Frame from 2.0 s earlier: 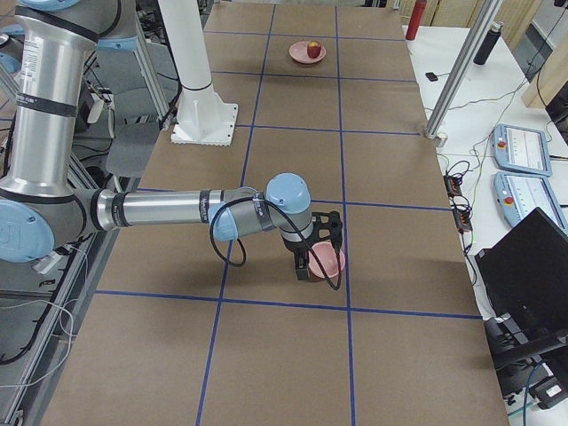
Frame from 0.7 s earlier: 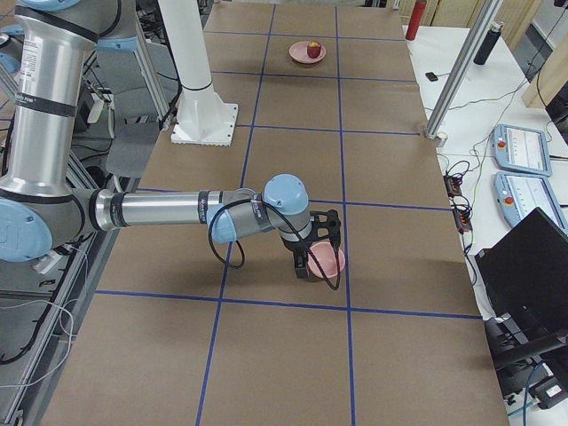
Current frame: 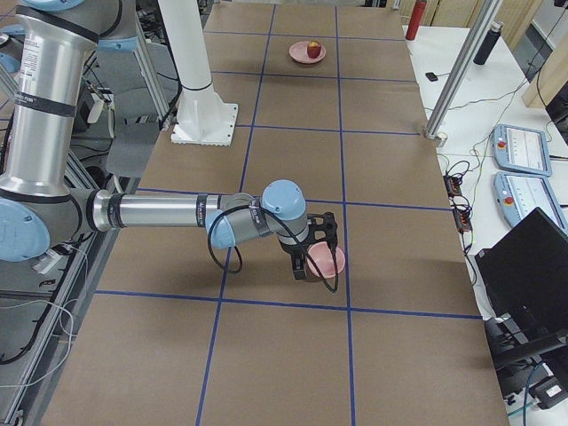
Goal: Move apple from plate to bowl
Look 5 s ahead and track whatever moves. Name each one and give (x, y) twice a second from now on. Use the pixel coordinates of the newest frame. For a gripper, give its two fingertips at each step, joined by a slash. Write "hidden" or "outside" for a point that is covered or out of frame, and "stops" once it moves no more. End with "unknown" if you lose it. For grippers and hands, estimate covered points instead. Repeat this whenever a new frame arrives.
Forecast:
small pink bowl: (327, 260) (327, 260) (327, 260) (327, 260) (327, 252) (328, 245) (329, 236) (334, 197) (339, 157) (344, 119) (342, 120)
robot's right gripper: (300, 244)/(302, 273) (297, 252)/(300, 281) (319, 250)/(321, 277) (320, 254)/(323, 279) (320, 261)/(323, 282) (321, 270)/(322, 274) (330, 248)/(330, 249) (340, 183)/(340, 184) (342, 139)/(341, 140) (341, 129)/(341, 130) (338, 127)/(338, 128)

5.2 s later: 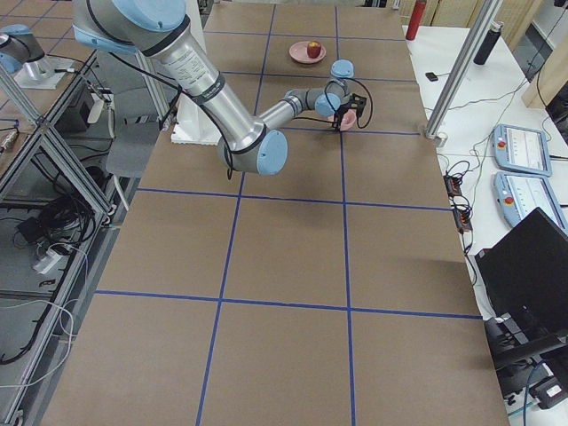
red-yellow apple: (313, 50) (313, 50) (313, 50) (313, 50) (313, 50) (313, 50) (313, 47) (312, 45) (326, 65) (340, 86) (346, 101)
robot's left gripper: outside outside/(310, 5) (312, 22)/(311, 30) (319, 33)/(318, 42) (316, 39)/(316, 48) (315, 42)/(314, 51) (315, 44)/(314, 52) (313, 42)/(312, 48) (320, 46)/(321, 53) (335, 75)/(339, 84) (348, 99)/(354, 109)
robot's right gripper: (338, 128)/(338, 129) (343, 118)/(339, 129) (339, 142)/(335, 161) (330, 156)/(327, 177) (330, 157)/(327, 177) (330, 157)/(326, 177) (330, 156)/(327, 176) (330, 155)/(327, 176) (333, 163)/(329, 184) (330, 196)/(330, 219) (325, 209)/(325, 233)

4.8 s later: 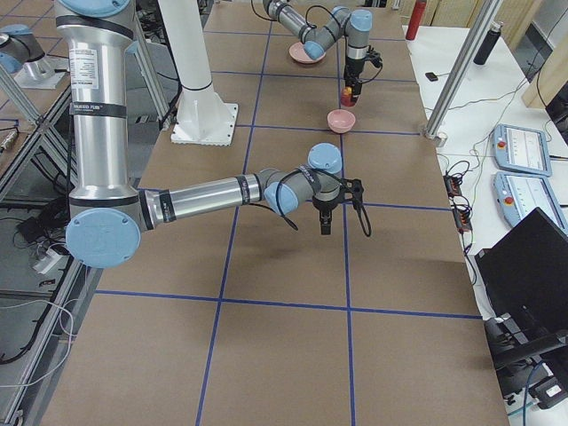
red-yellow apple: (348, 97) (345, 107) (342, 116) stops
robot's left gripper: (346, 90)/(352, 99) (343, 107)/(349, 117) (341, 108)/(346, 118) (340, 106)/(346, 117) (334, 81)/(340, 90) (326, 36)/(325, 46) (324, 7)/(320, 16) outside/(319, 7) outside/(317, 6) outside/(310, 0) outside
robot's right gripper: (326, 207)/(326, 231) (325, 209)/(325, 234) (325, 209)/(325, 234) (324, 210)/(325, 234) (325, 211)/(325, 235) (326, 214)/(326, 240) (323, 222)/(324, 248) (323, 230)/(325, 257) (321, 233)/(324, 262) (318, 236)/(320, 264) (311, 242)/(312, 272)

